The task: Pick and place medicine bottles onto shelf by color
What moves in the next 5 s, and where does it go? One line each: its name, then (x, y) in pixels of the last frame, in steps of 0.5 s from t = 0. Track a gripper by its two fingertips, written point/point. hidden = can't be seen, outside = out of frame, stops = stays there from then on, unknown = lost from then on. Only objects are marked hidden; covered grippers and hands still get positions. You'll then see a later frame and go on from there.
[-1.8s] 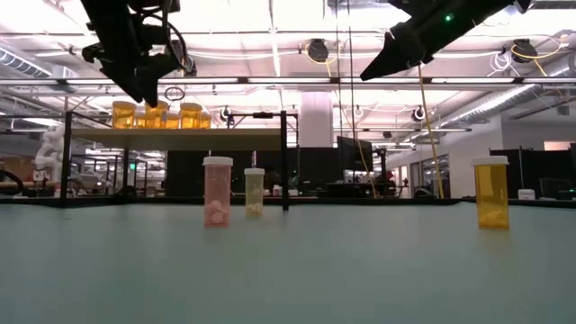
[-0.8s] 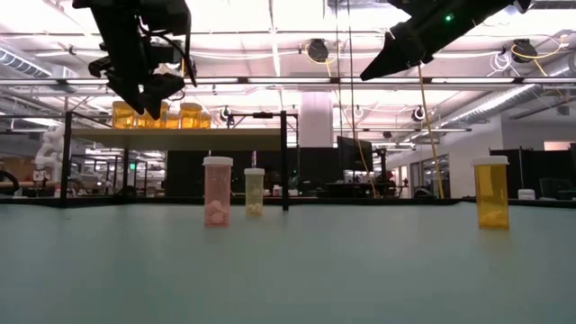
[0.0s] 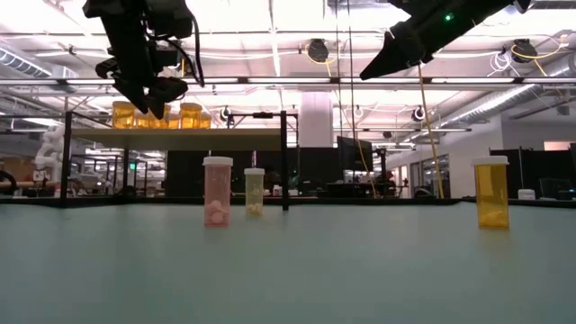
robot's left gripper: (149, 114)/(163, 119) (143, 112)/(156, 116) (122, 124)/(136, 131) (117, 125)/(131, 132) (119, 126)/(133, 133) (130, 119)/(143, 122) (170, 97)/(181, 93) (204, 45)/(212, 33) (251, 13)/(255, 2) (243, 74)/(244, 65) (242, 96)/(257, 84)
robot's right gripper: (362, 76)/(375, 73) (362, 76)/(375, 73) (361, 76)/(375, 73) (361, 76)/(375, 73) (359, 73)/(374, 71) (359, 71)/(373, 70) (354, 63)/(372, 68) (344, 60)/(354, 79) (343, 76)/(348, 91) (344, 78)/(348, 90) (345, 80)/(346, 87)

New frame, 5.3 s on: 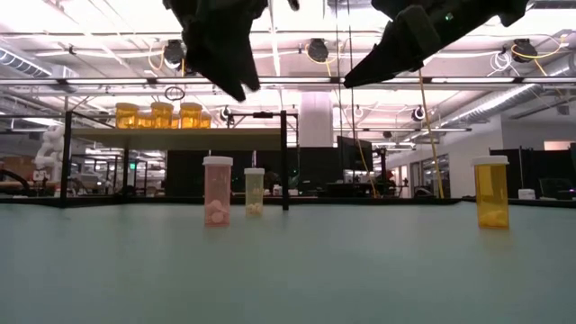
pale yellow pill bottle: (255, 192) (255, 192) (255, 192) (255, 192) (255, 192) (255, 192) (255, 192) (255, 192) (255, 192) (255, 182) (259, 131)
robot's left gripper: (245, 101)/(258, 91) (250, 139)/(265, 135) (251, 161)/(262, 165) (263, 157)/(260, 166) (257, 165)/(252, 170) (259, 168)/(256, 172) (262, 168)/(258, 172) (253, 181)/(250, 185) (260, 181)/(258, 185) (259, 182)/(258, 184) (256, 165)/(256, 165)
robot's right gripper: (346, 79)/(346, 85) (347, 67)/(347, 75) (348, 68)/(347, 75) (355, 81)/(352, 83) (358, 91)/(356, 92) stops

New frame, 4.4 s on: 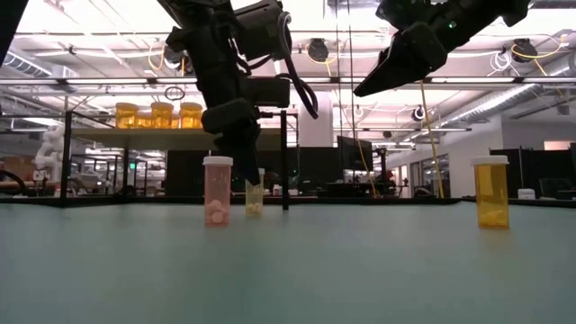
pale yellow pill bottle: (255, 192) (258, 141) (262, 91) (256, 80) (243, 94) (235, 114) (232, 120) (231, 121) (233, 125) stops
robot's left gripper: (259, 182)/(258, 184) (258, 176)/(258, 177) (266, 90)/(267, 87) (263, 55)/(265, 54) (243, 85)/(246, 85) (236, 115)/(239, 116) (233, 116)/(236, 117) (232, 117)/(235, 118) (235, 121)/(238, 122) (233, 122)/(239, 122) (234, 93)/(242, 95)
robot's right gripper: (357, 93)/(356, 93) (357, 93)/(356, 93) (357, 92)/(355, 93) (357, 92)/(356, 94) (352, 85)/(352, 88) (340, 64)/(341, 66) (337, 59)/(338, 60) stops

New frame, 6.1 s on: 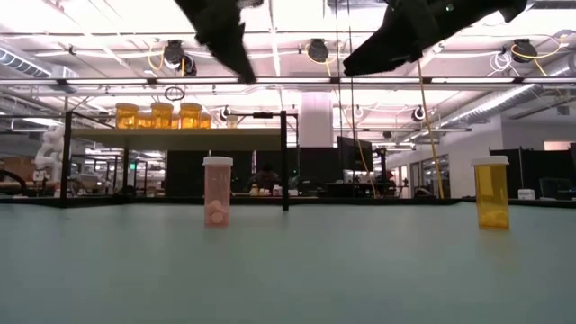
robot's left gripper: (255, 84)/(258, 84) (258, 35)/(257, 24) outside outside outside outside outside outside outside outside outside
robot's right gripper: (344, 64)/(346, 73) (396, 24)/(381, 64) outside/(497, 16) outside outside outside outside outside outside outside outside

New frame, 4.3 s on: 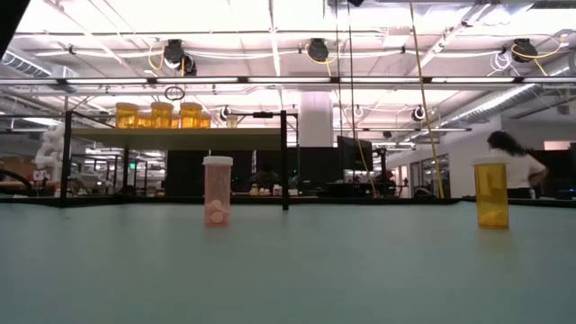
light blue pill bottle: hidden hidden hidden hidden (568, 190) (523, 140) (481, 144) (477, 144) (477, 145) (473, 147) (470, 149)
robot's left gripper: outside outside outside outside (553, 54)/outside (479, 85)/(530, 48) (480, 69)/(533, 21) (471, 88)/(525, 45) (454, 141)/(500, 121) (483, 121)/(514, 106) (477, 126)/(498, 117)
robot's right gripper: outside outside outside outside (572, 240)/(537, 235) (506, 178)/(485, 183) (465, 180)/(451, 184) (460, 180)/(447, 184) stops

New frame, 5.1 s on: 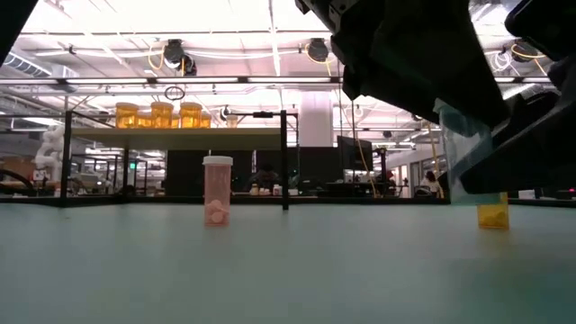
light blue pill bottle: (469, 149) (428, 31) (310, 0) (282, 27) (255, 55) (238, 89) (231, 112) (229, 119) stops
robot's left gripper: (475, 126)/(496, 116) (440, 21)/outside outside outside (265, 52)/(263, 50) (246, 94)/(246, 93) (234, 117)/(236, 116) (234, 122)/(235, 121) (233, 120)/(237, 119) (217, 52)/(222, 45) (212, 15)/(215, 1)
robot's right gripper: (462, 180)/(446, 182) (500, 87)/(451, 119) (487, 57)/(451, 84) (486, 52)/(454, 74) (464, 43)/(444, 61) (430, 56)/(433, 57) (405, 63)/(416, 57) (393, 70)/(403, 64) (393, 71)/(403, 64) (394, 66)/(399, 72) (397, 51)/(395, 81)

